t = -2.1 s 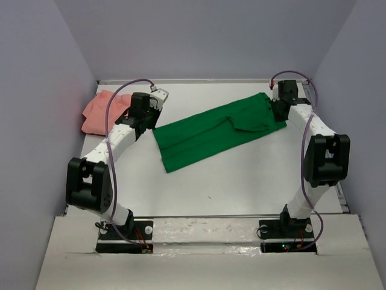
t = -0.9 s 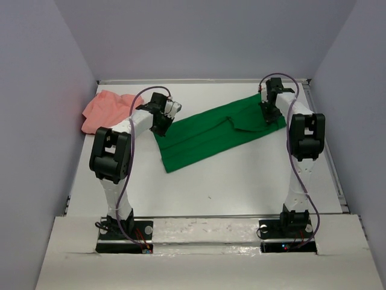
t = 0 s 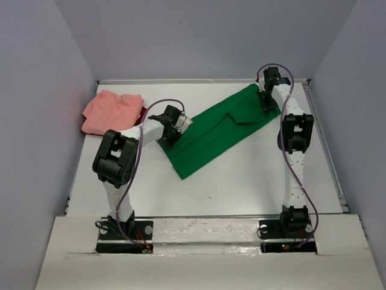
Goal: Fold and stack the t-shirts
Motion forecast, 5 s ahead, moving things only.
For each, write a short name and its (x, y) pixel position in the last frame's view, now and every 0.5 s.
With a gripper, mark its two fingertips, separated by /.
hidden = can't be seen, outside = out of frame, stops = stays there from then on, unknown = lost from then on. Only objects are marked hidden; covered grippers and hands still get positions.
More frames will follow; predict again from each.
green t-shirt: (217, 131) (218, 137) (218, 141) (218, 142) (218, 142) (217, 141) (221, 136) (223, 132) (221, 130) (217, 130) (214, 130)
robot's left gripper: (169, 149)/(169, 149) (180, 167)/(180, 167) (186, 179)/(186, 179) (190, 146)/(190, 146) (170, 131)/(170, 131) (167, 134)/(167, 134) (164, 138)/(164, 138) (165, 140)/(165, 140) stops
robot's right gripper: (266, 112)/(266, 112) (257, 106)/(257, 106) (249, 101)/(249, 101) (258, 81)/(258, 81) (244, 115)/(244, 115) (239, 118)/(239, 118) (244, 110)/(244, 110) (240, 104)/(240, 104) (231, 104)/(231, 104) (219, 104)/(219, 104) (211, 107)/(211, 107)

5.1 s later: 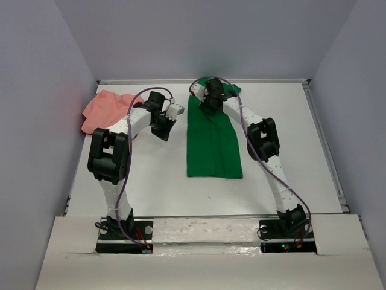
green t-shirt: (213, 130) (220, 129) (227, 127) stops
robot's left gripper: (168, 140)/(168, 140) (169, 141)/(169, 141) (170, 141)/(170, 141) (178, 123)/(180, 125) (195, 154)/(197, 158) (190, 164)/(194, 169) (200, 173)/(203, 177) (203, 172)/(207, 178) (199, 173)/(204, 180) (195, 169)/(199, 175) (196, 165)/(201, 172)
robot's right gripper: (215, 107)/(215, 107) (239, 100)/(239, 100) (240, 104)/(240, 104) (252, 99)/(265, 89) (255, 152)/(267, 146) (249, 156)/(260, 151) (247, 160)/(258, 156) stops

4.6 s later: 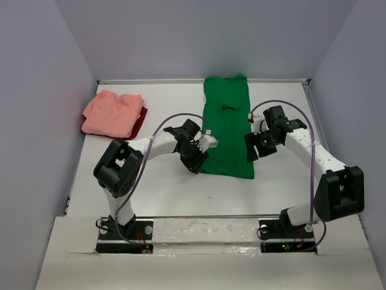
robot's left gripper: (194, 168)/(199, 173) (196, 165)/(201, 172) (198, 165)/(203, 171) (199, 167)/(203, 172) (198, 166)/(202, 171) (200, 169)/(200, 169) (202, 170)/(202, 170) (202, 170)/(202, 170) (202, 170)/(202, 170) (201, 171)/(201, 171) (202, 174)/(202, 174)
robot's right gripper: (247, 161)/(258, 156) (247, 161)/(258, 156) (247, 161)/(258, 156) (247, 161)/(257, 157) (247, 161)/(257, 157) (249, 164)/(258, 160) (255, 174)/(262, 169) (252, 179)/(259, 175) (252, 176)/(255, 174) (253, 175)/(254, 175) (256, 173)/(256, 173)

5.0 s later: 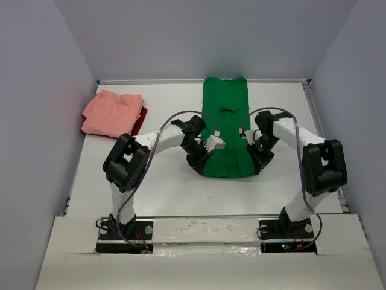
green t-shirt: (227, 129) (227, 128) (227, 123) (227, 120) (227, 118) (226, 116) (226, 114) (226, 112) stops
robot's left gripper: (202, 174)/(202, 174) (204, 172)/(204, 172) (205, 159)/(205, 159) (203, 151)/(203, 151) (201, 142)/(201, 142) (202, 131)/(202, 131) (202, 124)/(202, 124) (203, 115)/(203, 115) (203, 117)/(203, 117) (203, 115)/(203, 115) (203, 111)/(203, 111)
robot's right gripper: (256, 173)/(256, 173) (259, 166)/(259, 166) (259, 159)/(259, 159) (258, 149)/(258, 149) (257, 138)/(257, 138) (255, 130)/(255, 130) (253, 124)/(253, 124) (254, 115)/(254, 115) stops

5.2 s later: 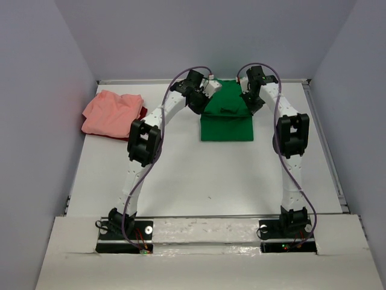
robot's left gripper: (202, 112)/(203, 113) (198, 105)/(205, 111) (190, 90)/(199, 98) (163, 126)/(164, 127) (145, 122)/(154, 128) (137, 121)/(155, 132) (137, 121)/(155, 132) (137, 122)/(154, 132) (135, 122)/(153, 132) (133, 121)/(151, 129) (142, 123)/(158, 130)
robot's right gripper: (253, 113)/(253, 113) (248, 116)/(263, 108) (256, 92)/(274, 83) (257, 118)/(257, 118) (249, 130)/(249, 130) (246, 126)/(246, 126) (246, 117)/(246, 117) (248, 107)/(248, 107) (248, 107)/(248, 107) (251, 96)/(258, 92) (254, 122)/(265, 115)

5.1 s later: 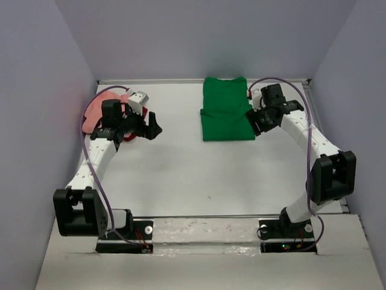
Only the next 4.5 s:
green t-shirt: (227, 111) (227, 111) (227, 111) (224, 111) (223, 112) (223, 116) (223, 121) stops
robot's left gripper: (146, 123)/(161, 129) (175, 133)/(186, 137) (160, 114)/(174, 121) (138, 114)/(156, 122) (138, 113)/(156, 121) (140, 113)/(158, 122) (141, 113)/(158, 122) (146, 114)/(162, 123) (158, 125)/(172, 135) (168, 142)/(180, 148)
robot's right gripper: (254, 132)/(265, 127) (260, 133)/(264, 132) (247, 104)/(247, 104) (221, 120)/(221, 120) (218, 122)/(218, 122) (220, 130)/(220, 130) (219, 135)/(219, 135) (217, 132)/(226, 121) (249, 144)/(260, 136) (260, 148)/(272, 145)

